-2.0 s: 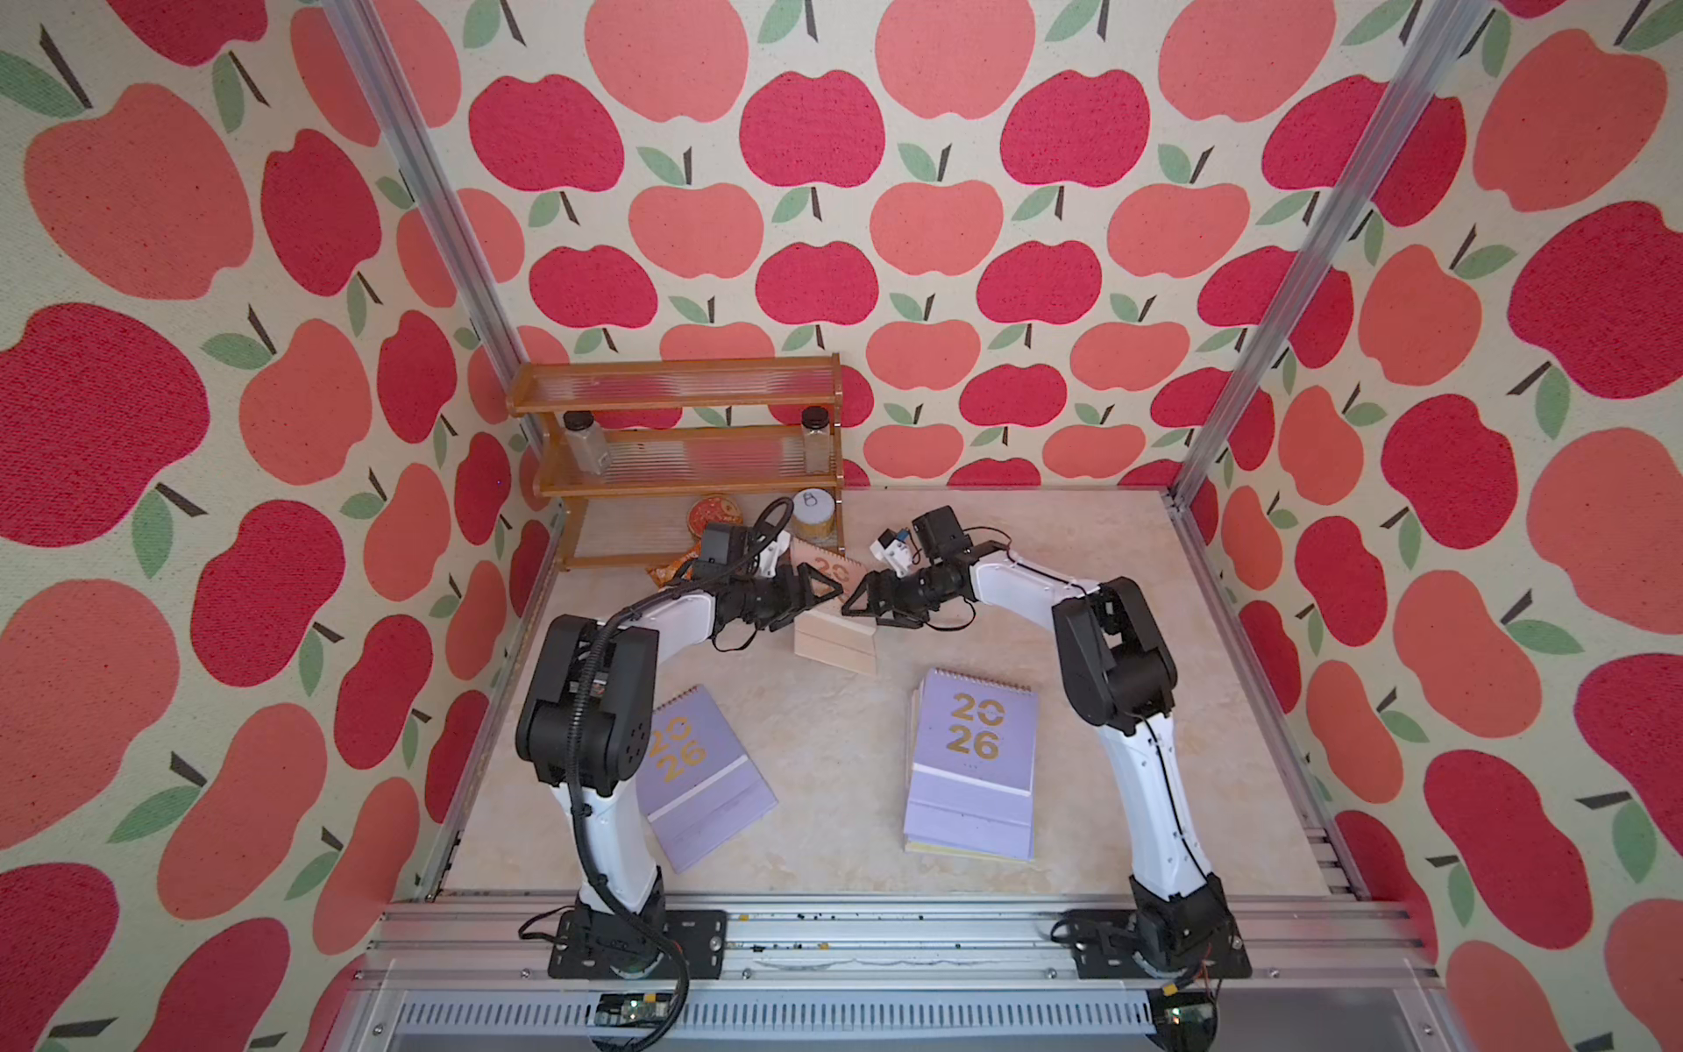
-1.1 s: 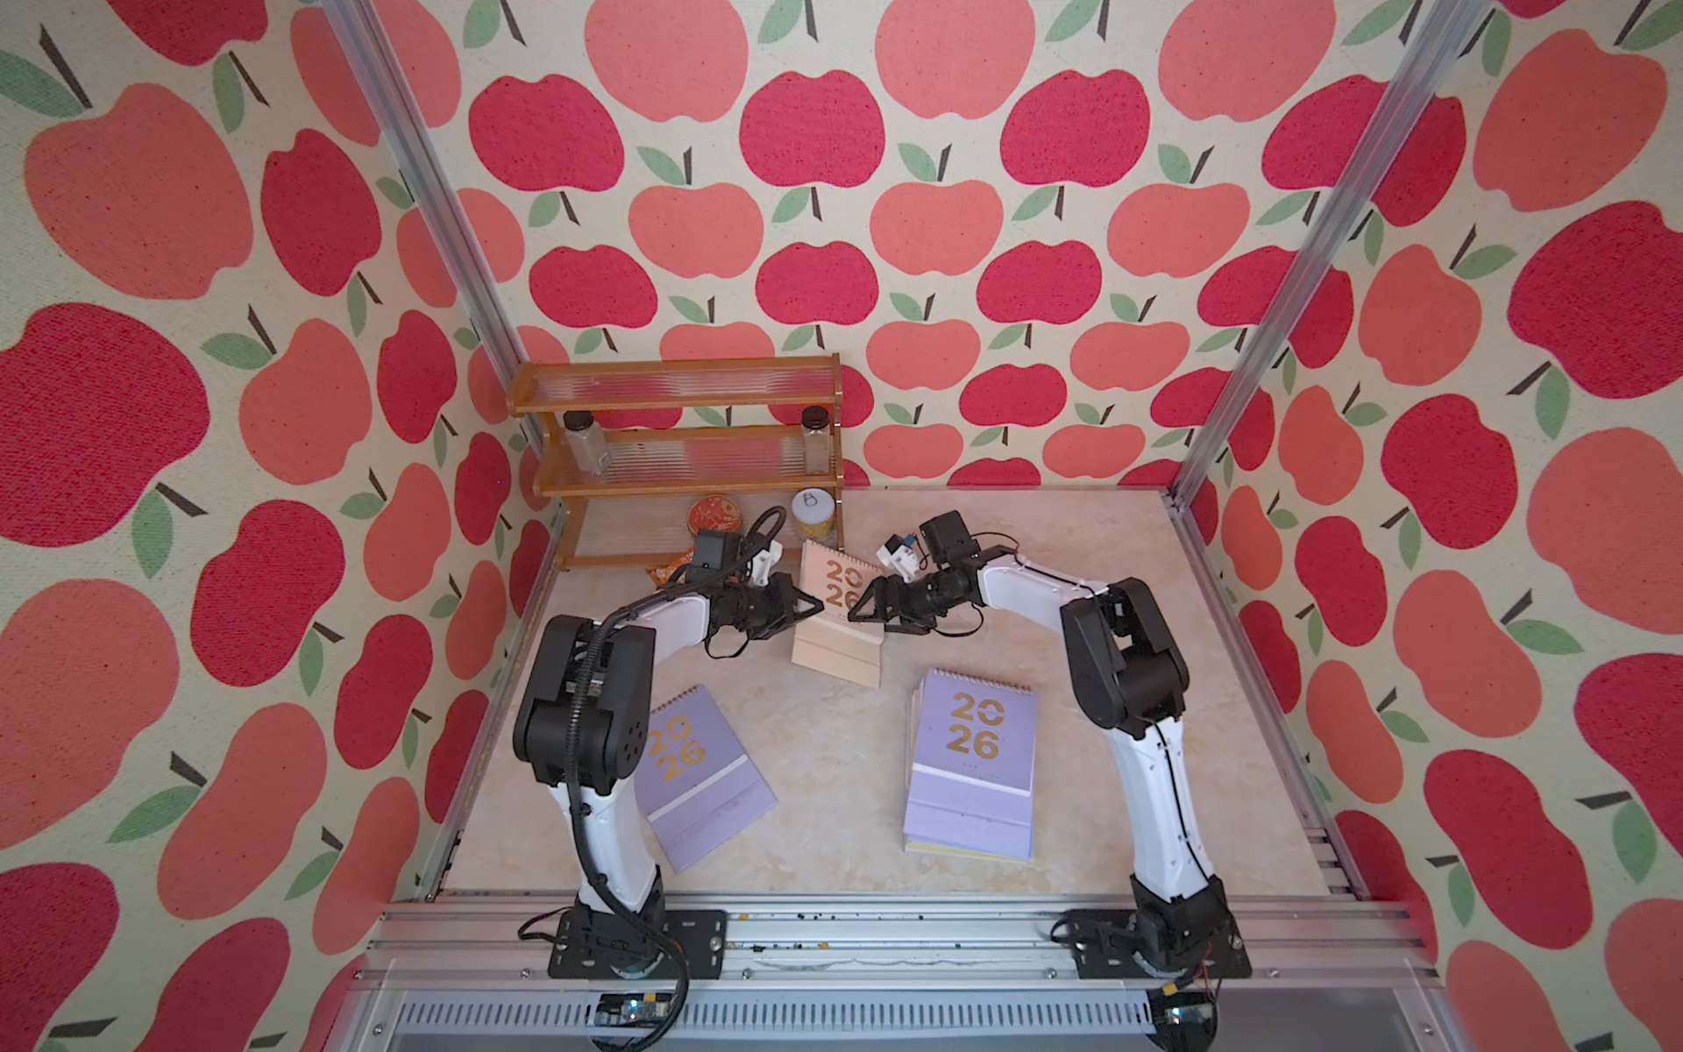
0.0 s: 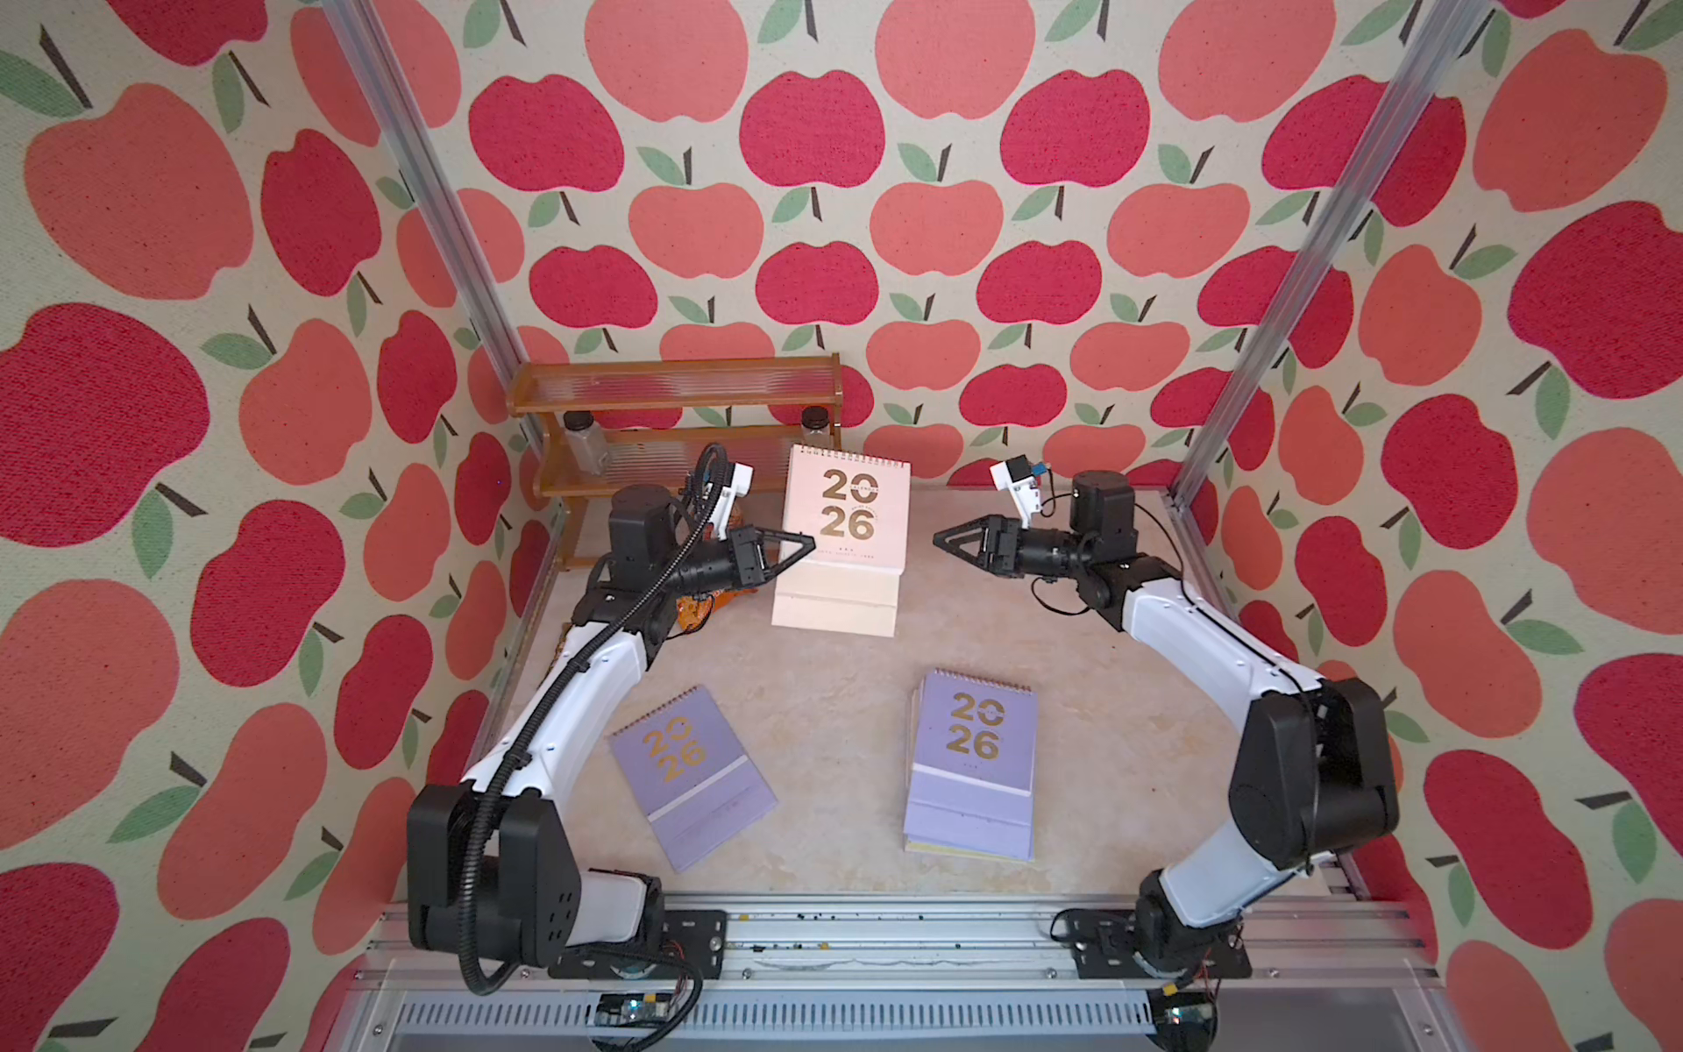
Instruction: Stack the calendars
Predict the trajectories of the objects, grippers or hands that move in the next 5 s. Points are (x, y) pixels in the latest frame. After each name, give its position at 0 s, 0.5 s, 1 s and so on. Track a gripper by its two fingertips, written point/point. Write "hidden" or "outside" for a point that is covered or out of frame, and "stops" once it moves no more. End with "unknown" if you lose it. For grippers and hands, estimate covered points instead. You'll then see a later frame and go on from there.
pink 2026 desk calendar: (841, 539) (874, 552) (891, 557) (913, 579) (939, 615) (965, 650) (973, 706) (976, 751) stops
robot's left gripper: (808, 545)/(810, 544) (841, 556)/(843, 555) (859, 560)/(861, 559) (861, 562)/(866, 560) (839, 572)/(865, 559) (782, 568)/(812, 552) (782, 587)/(811, 570) stops
robot's right gripper: (936, 538)/(950, 545) (930, 532)/(937, 534) (928, 533)/(932, 534) (933, 535)/(933, 536) (958, 549)/(959, 550) (994, 604)/(996, 606) (1010, 683)/(1013, 686) (1006, 709)/(1009, 713) (1007, 715)/(1011, 720) (1008, 723)/(1024, 740) (1005, 713)/(1027, 730)

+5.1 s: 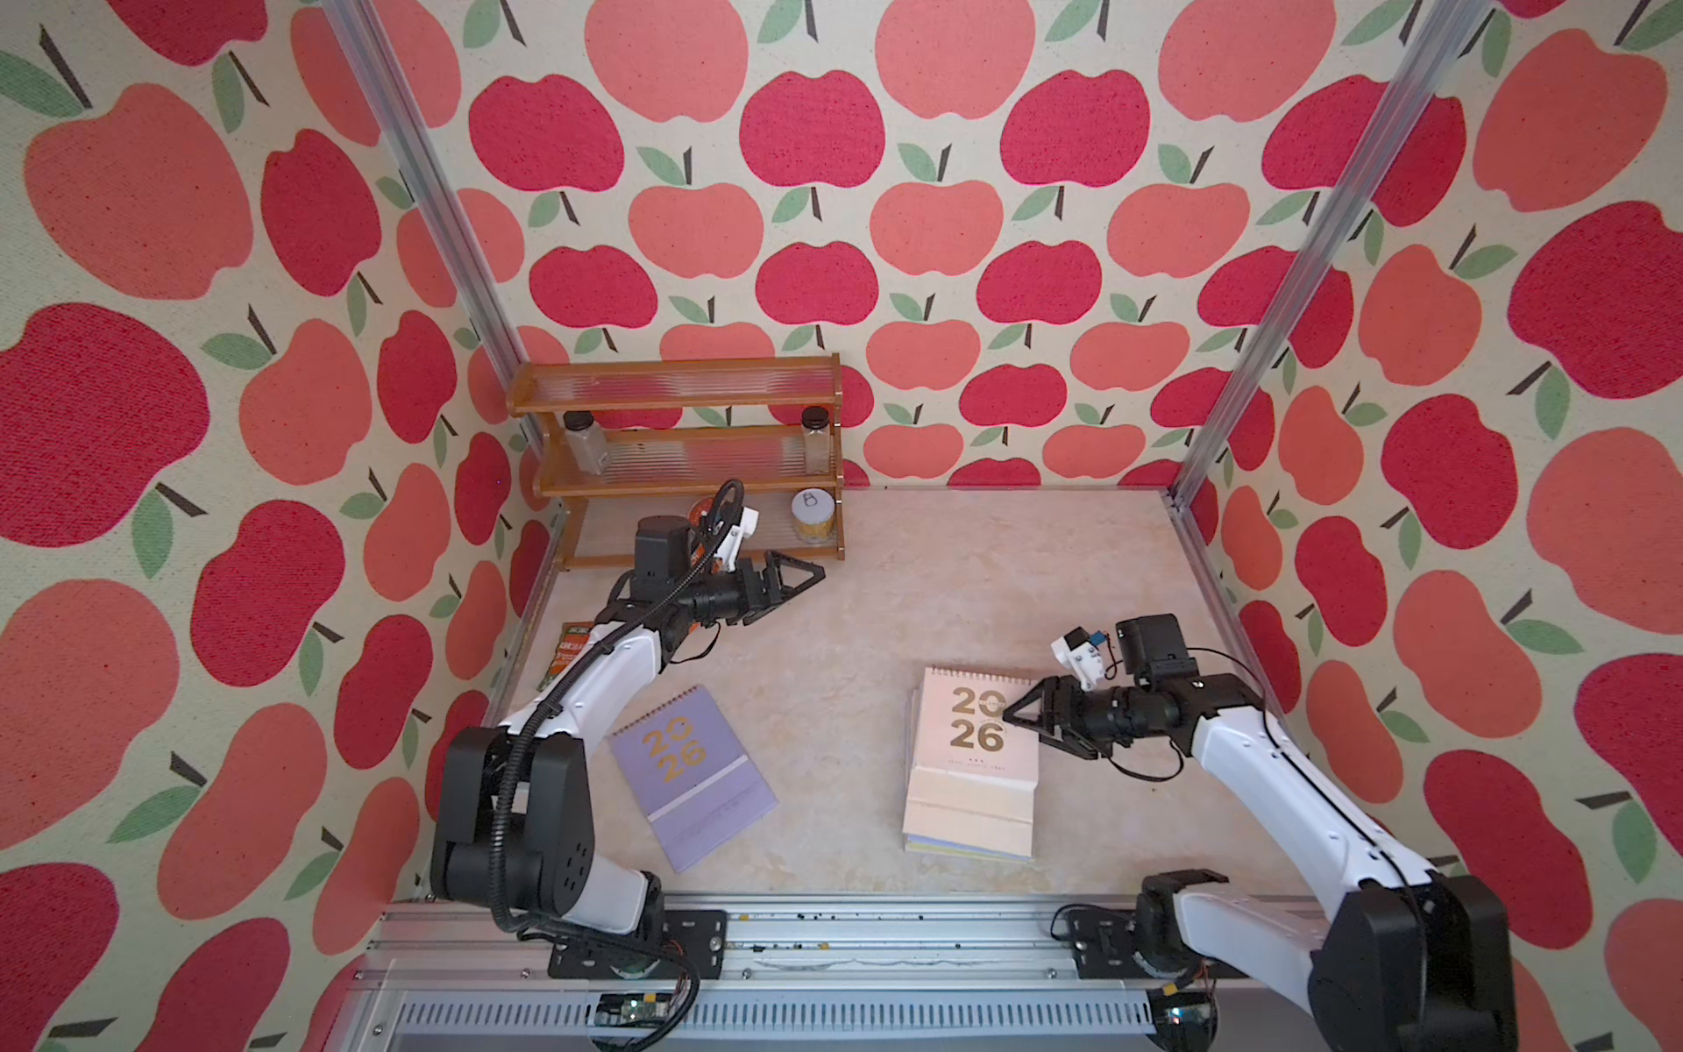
purple 2026 desk calendar: (692, 776) (692, 776) (692, 776) (692, 776) (692, 776) (692, 776) (697, 771) (710, 756) (720, 736) (729, 719) (735, 713)
robot's left gripper: (794, 592)/(820, 574) (758, 591)/(795, 569) (605, 682)/(669, 635) (622, 779)/(671, 717) (640, 798)/(685, 734) (636, 805)/(672, 739) (640, 800)/(675, 736) (652, 776)/(684, 716) (665, 741)/(695, 689) (676, 726)/(704, 680) (691, 713)/(716, 676)
robot's right gripper: (1005, 715)/(1030, 732) (1023, 685)/(1060, 695) (867, 617)/(898, 610) (805, 664)/(831, 658) (778, 683)/(804, 677) (749, 690)/(774, 685) (744, 709)/(768, 704) (736, 727)/(761, 723) (742, 713)/(767, 710) (752, 702)/(777, 701) (754, 699)/(779, 698)

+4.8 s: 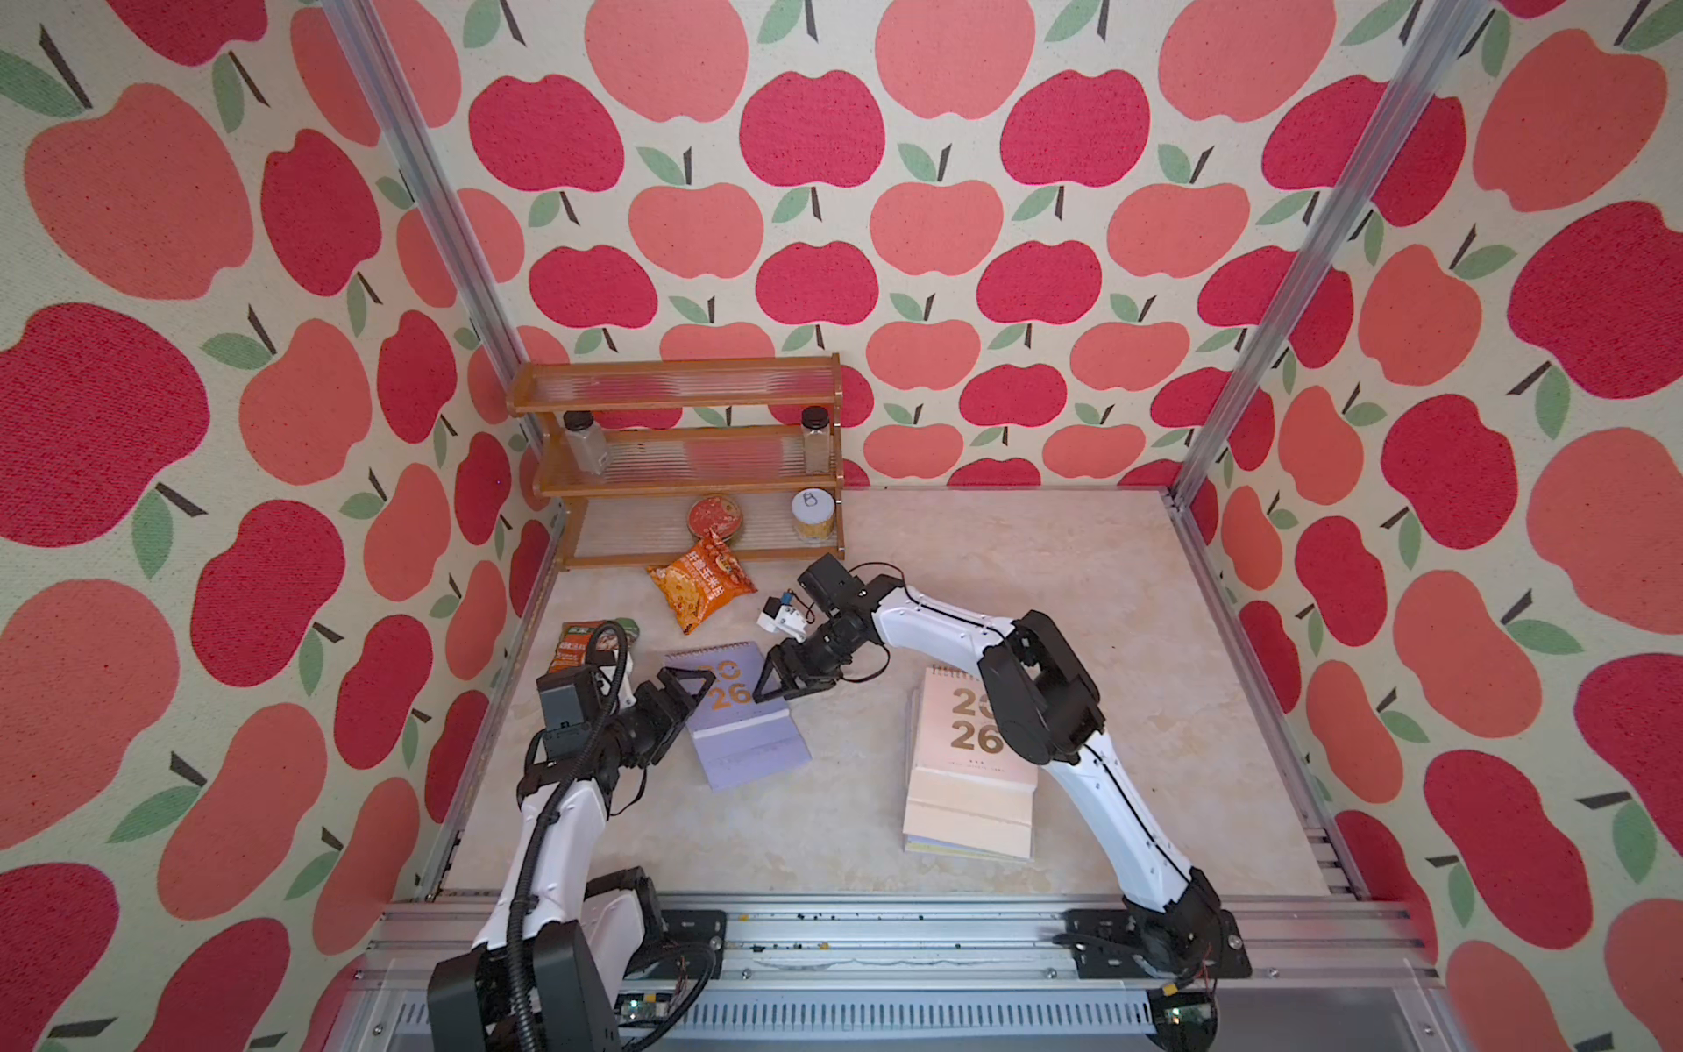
purple 2026 desk calendar: (734, 713) (736, 713) (737, 690) (747, 654) (811, 648) (852, 638) (878, 633) (897, 638) (907, 640) (923, 635) (953, 665)
robot's left gripper: (686, 716)/(711, 678) (699, 710)/(714, 687) (706, 706)/(708, 703) (704, 650)/(706, 648) (765, 639)/(768, 638) (809, 628)/(812, 628) (839, 620)/(841, 620) (846, 624)/(848, 624) (851, 625)/(852, 625) (868, 621)/(870, 621) (852, 592)/(876, 591)
robot's right gripper: (754, 699)/(779, 698) (754, 699)/(778, 697) (766, 687)/(789, 684) (813, 575)/(831, 568) (851, 613)/(878, 604) (899, 609)/(928, 592) (885, 631)/(911, 611) (915, 659)/(932, 633) (951, 634)/(957, 619) (967, 610)/(968, 609) (1005, 634)/(1007, 635)

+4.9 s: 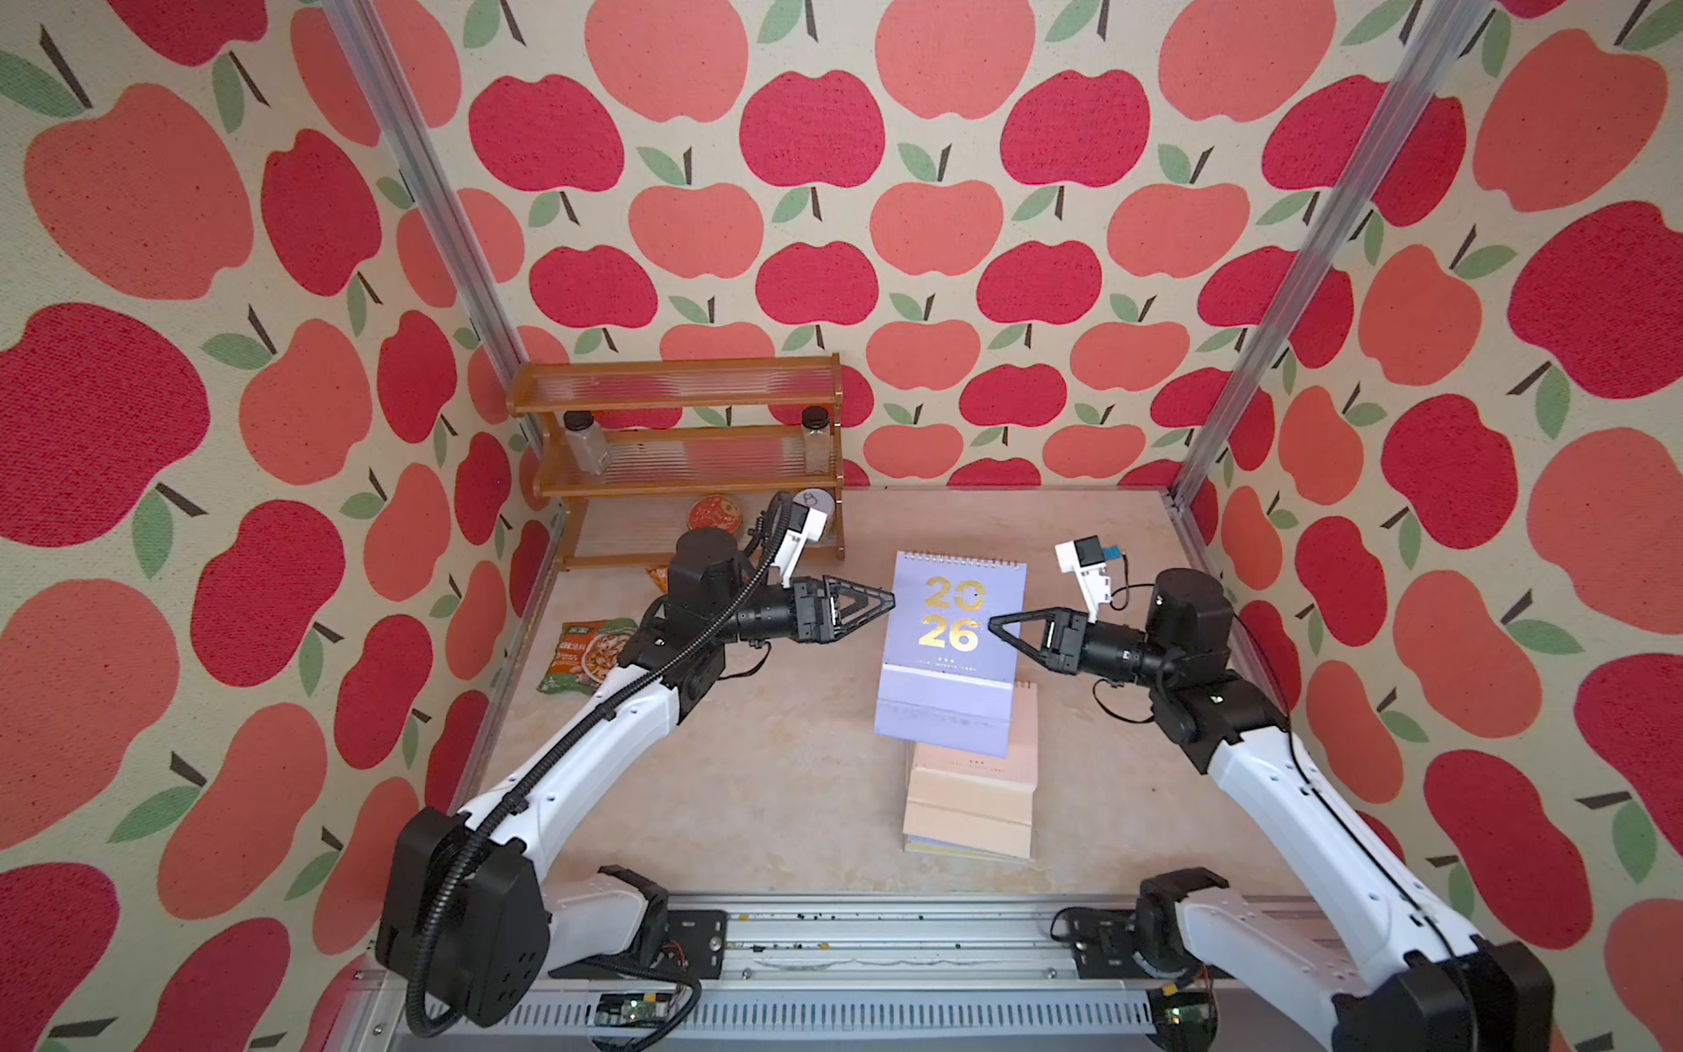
purple 2026 desk calendar: (949, 652) (965, 715) (976, 753) stops
robot's left gripper: (865, 599)/(889, 600) (820, 580)/(844, 575) (823, 586)/(845, 579) (823, 586)/(845, 579) (825, 590)/(848, 581) (813, 596)/(837, 585) (705, 564)/(757, 550) (572, 659)/(635, 626) (589, 656)/(650, 632) (597, 643)/(659, 625) (597, 639)/(660, 621)
robot's right gripper: (991, 623)/(993, 623) (1014, 692)/(1016, 695) (1015, 717)/(1017, 721) (1015, 724)/(1018, 727) (1016, 722)/(1033, 739) (1033, 682)/(1067, 700) (1053, 584)/(1112, 597) (1081, 606)/(1140, 616) (1085, 588)/(1147, 589) (1086, 590)/(1150, 590) (1085, 628)/(1149, 629)

